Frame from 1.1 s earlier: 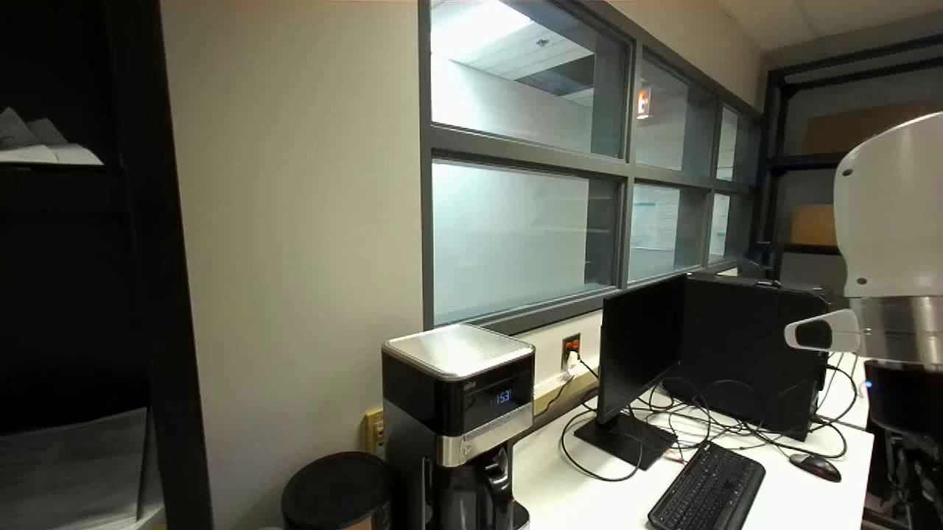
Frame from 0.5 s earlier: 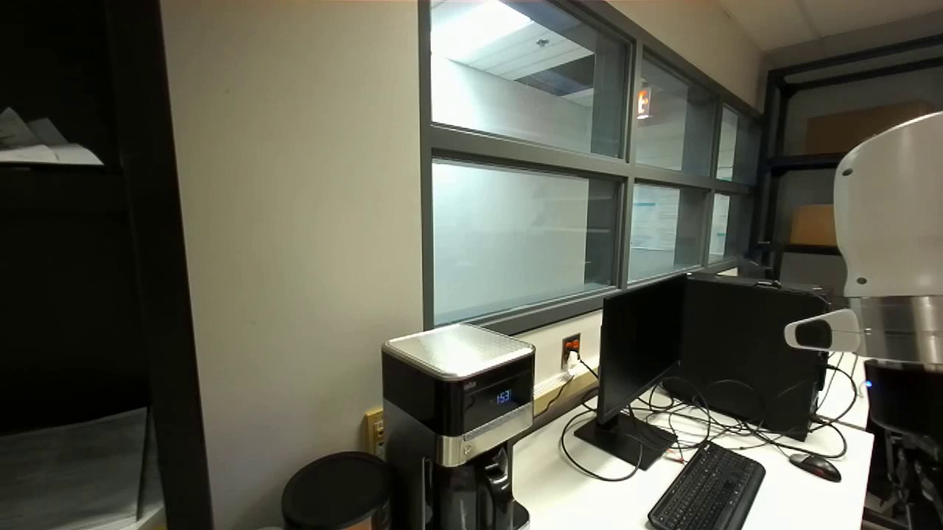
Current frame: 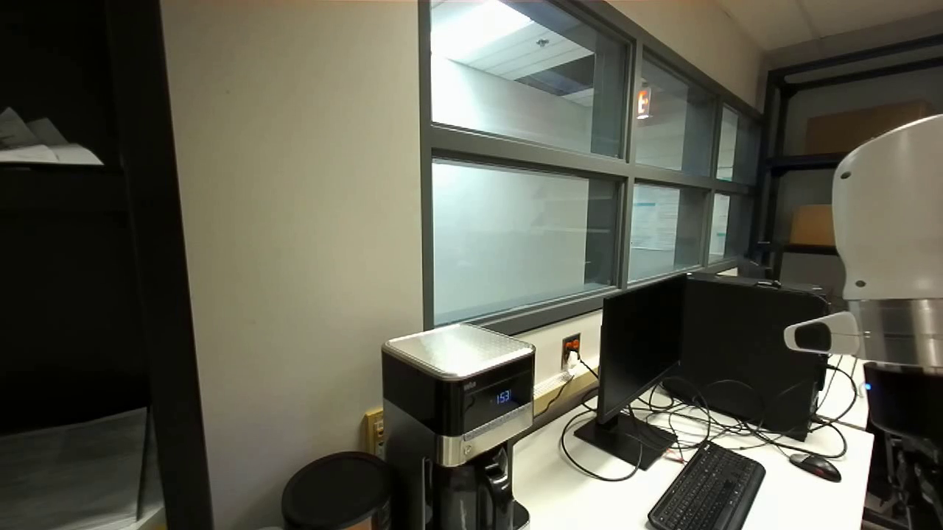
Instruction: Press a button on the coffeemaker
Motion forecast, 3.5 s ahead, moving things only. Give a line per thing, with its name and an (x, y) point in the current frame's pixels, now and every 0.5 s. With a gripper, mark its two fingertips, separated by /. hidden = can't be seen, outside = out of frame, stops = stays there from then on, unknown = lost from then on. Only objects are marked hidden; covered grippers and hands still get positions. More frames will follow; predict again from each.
gripper: outside outside outside (645, 529)/outside (569, 496)/(569, 497) (523, 476)/(523, 477) (492, 464)/(492, 465) (475, 457)/(475, 457)

